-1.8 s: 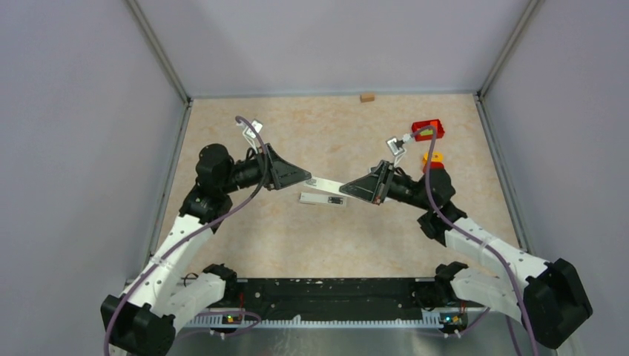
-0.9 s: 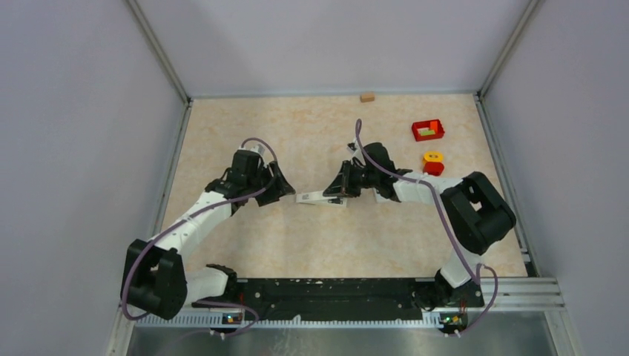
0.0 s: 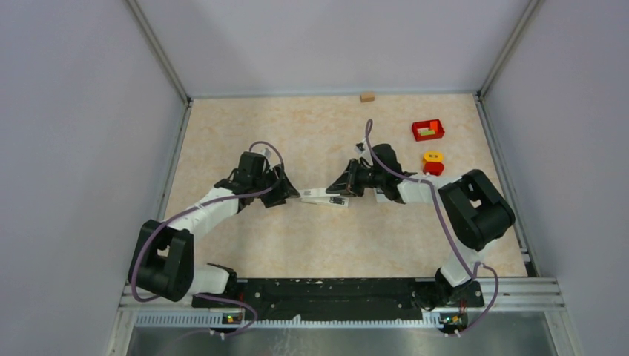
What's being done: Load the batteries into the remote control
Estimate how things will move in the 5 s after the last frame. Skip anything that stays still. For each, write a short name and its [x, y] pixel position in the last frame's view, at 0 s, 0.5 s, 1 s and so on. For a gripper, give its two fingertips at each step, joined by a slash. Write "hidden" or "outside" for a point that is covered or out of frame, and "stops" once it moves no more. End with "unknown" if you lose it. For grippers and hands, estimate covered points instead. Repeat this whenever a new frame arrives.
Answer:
robot's right gripper: [328, 190]/[328, 191] [332, 192]/[332, 193] [332, 193]/[332, 193] [334, 192]/[334, 192] [336, 195]/[337, 196] [335, 193]/[336, 194] [335, 194]/[336, 194] [338, 197]/[339, 197] [339, 198]/[340, 199] stops

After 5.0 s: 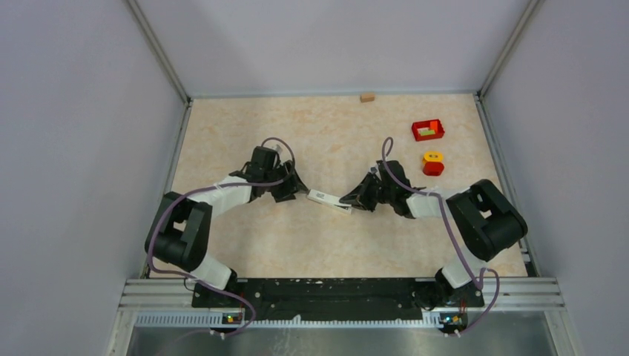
robot's left gripper: [296, 196]/[308, 190] [307, 195]/[316, 192] [311, 195]/[317, 193] [315, 195]/[320, 193] stops
robot's right gripper: [342, 201]/[343, 202] [343, 201]/[343, 202] [344, 201]/[345, 202] [350, 204]/[355, 208] [356, 203]/[364, 208] [361, 205]/[365, 208] [356, 200]/[370, 208] [353, 199]/[362, 204] [355, 200]/[362, 203] [359, 199]/[370, 203] [360, 199]/[365, 200]

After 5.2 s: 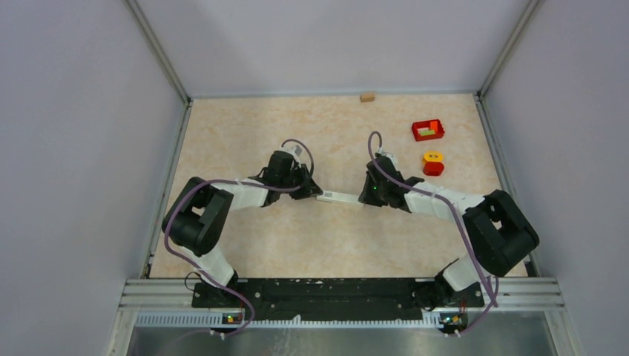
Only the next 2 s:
robot's left gripper: [318, 195]/[321, 194] [317, 195]/[320, 194] [306, 194]/[317, 191] [266, 172]/[293, 166] [191, 180]/[222, 170]
robot's right gripper: [360, 199]/[363, 200] [358, 195]/[361, 195] [359, 191]/[368, 193] [387, 166]/[416, 171] [475, 156]/[507, 170]

